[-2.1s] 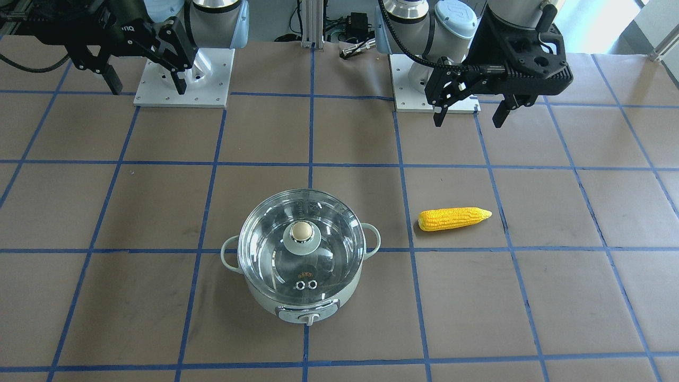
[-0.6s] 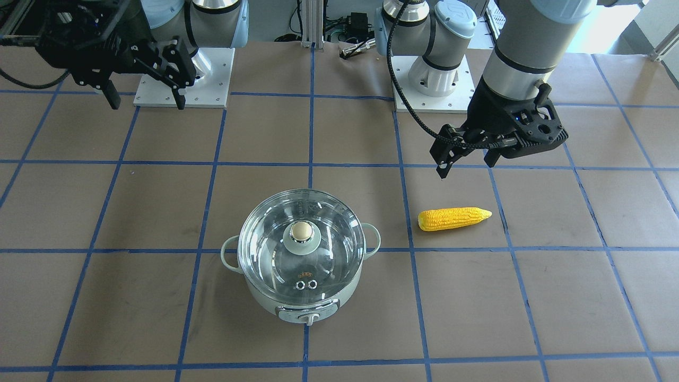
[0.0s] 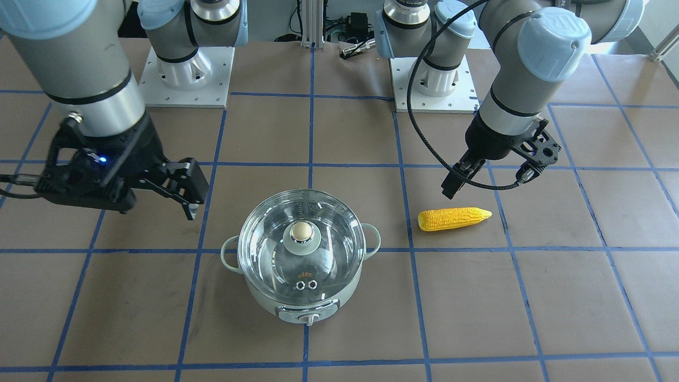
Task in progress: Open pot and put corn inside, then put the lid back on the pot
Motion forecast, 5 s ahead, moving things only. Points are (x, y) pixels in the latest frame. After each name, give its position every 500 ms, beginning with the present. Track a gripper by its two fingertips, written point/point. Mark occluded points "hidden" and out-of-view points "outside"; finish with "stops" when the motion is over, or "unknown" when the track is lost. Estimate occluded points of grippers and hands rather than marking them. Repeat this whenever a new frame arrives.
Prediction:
glass pot lid: (301, 245) (301, 245) (301, 245) (301, 245) (301, 245) (301, 245) (301, 245) (301, 245) (301, 245) (269, 221) (225, 187)
yellow corn cob: (454, 219) (454, 219) (454, 219) (454, 219) (454, 219) (454, 219) (454, 219) (454, 219) (454, 219) (463, 213) (474, 205)
robot's left gripper: (474, 170)/(448, 195) (462, 166)/(452, 200) (458, 187)/(457, 224) (461, 200)/(468, 237) (457, 202)/(466, 238) (453, 203)/(463, 238) (450, 201)/(458, 237) (447, 198)/(453, 233) (445, 200)/(451, 234) (445, 203)/(450, 230) (449, 200)/(452, 216)
robot's right gripper: (188, 214)/(126, 207) (292, 258)/(239, 252) (315, 259)/(267, 252) (323, 256)/(278, 250) (321, 250)/(276, 243) (318, 249)/(278, 242) (320, 248)/(282, 242) (318, 248)/(286, 243) (314, 248)/(290, 244) (312, 240)/(286, 237) (253, 186)/(225, 184)

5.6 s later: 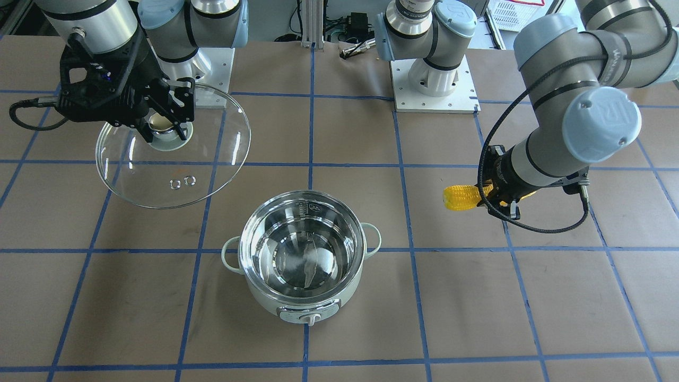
glass pot lid: (173, 146) (160, 145) (149, 143) (144, 142) (141, 141) (142, 141) (143, 140) (144, 140) (148, 141) (152, 142) (156, 145)
yellow corn cob: (488, 195) (419, 205) (361, 216) (330, 231) (304, 242) (294, 244) (296, 245) (297, 247) (298, 253) (298, 259) (298, 263)
robot's left gripper: (477, 189)/(480, 205) (421, 195)/(424, 211) (349, 210)/(350, 225) (322, 225)/(322, 239) (293, 238)/(293, 253) (287, 241)/(286, 255) (290, 242)/(290, 256) (290, 241)/(290, 257) (290, 231)/(289, 263) (294, 218)/(291, 262) (345, 201)/(346, 247)
robot's right gripper: (184, 139)/(153, 141) (163, 134)/(132, 137) (158, 134)/(127, 137) (152, 133)/(121, 135) (153, 132)/(121, 135) (154, 132)/(122, 135) (154, 132)/(123, 134) (155, 132)/(123, 134) (155, 131)/(124, 133) (157, 131)/(125, 133) (168, 136)/(137, 138)

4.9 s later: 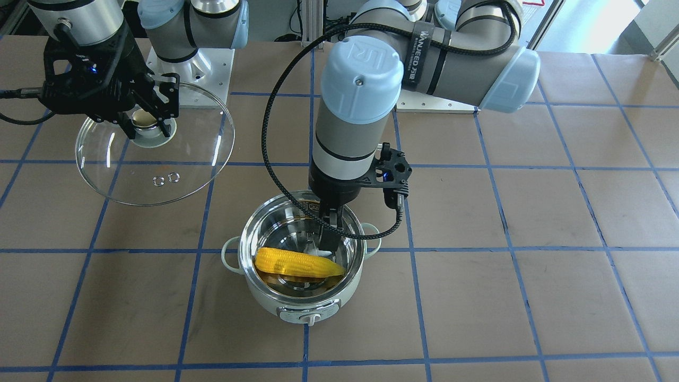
glass pot lid: (155, 143) (161, 165) (179, 190) (225, 213) (271, 236) (300, 250) stops
robot's left gripper: (325, 203)/(324, 248) (400, 190)/(400, 237) (450, 150)/(445, 194) (467, 140)/(443, 176) (491, 147)/(451, 172) (508, 155)/(458, 168) (508, 156)/(454, 161) (500, 154)/(446, 155) (501, 158)/(447, 159) (502, 159)/(447, 159) (502, 164)/(447, 164)
robot's right gripper: (167, 135)/(135, 137) (167, 143)/(135, 145) (201, 191)/(170, 192) (298, 239)/(271, 239) (313, 251)/(287, 250) (311, 252)/(285, 250) (310, 251)/(285, 248) stops

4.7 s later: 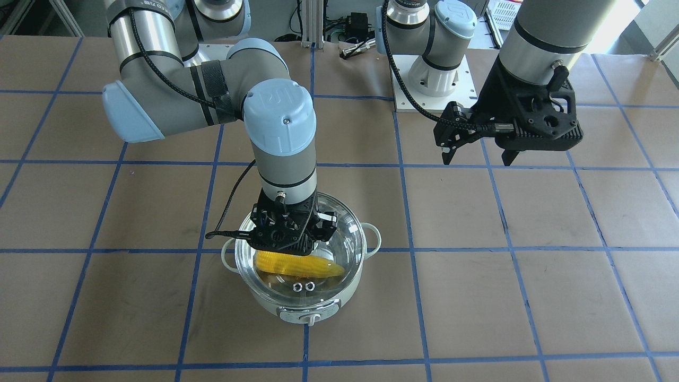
robot's left gripper: (502, 162)/(447, 161) (502, 170)/(447, 170) stops
robot's right gripper: (311, 249)/(286, 245) (313, 247)/(288, 243) (315, 245)/(291, 241) (312, 245)/(287, 241) (312, 247)/(288, 242) (312, 247)/(288, 243) (312, 247)/(288, 242) (312, 247)/(288, 243) (315, 247)/(283, 242) (306, 230)/(256, 226) (232, 172)/(179, 167)

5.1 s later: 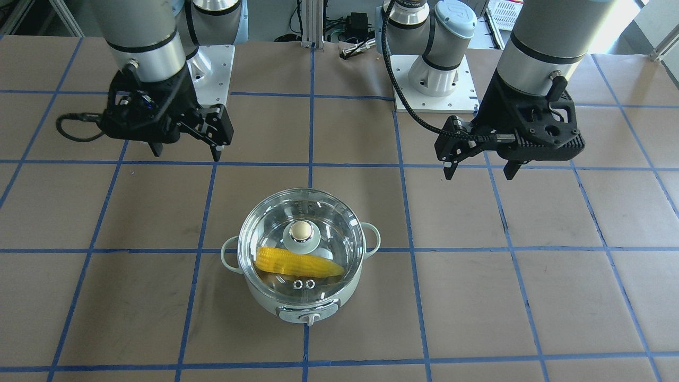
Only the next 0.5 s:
robot's right gripper: (215, 159)/(161, 153) (196, 121)/(142, 116)

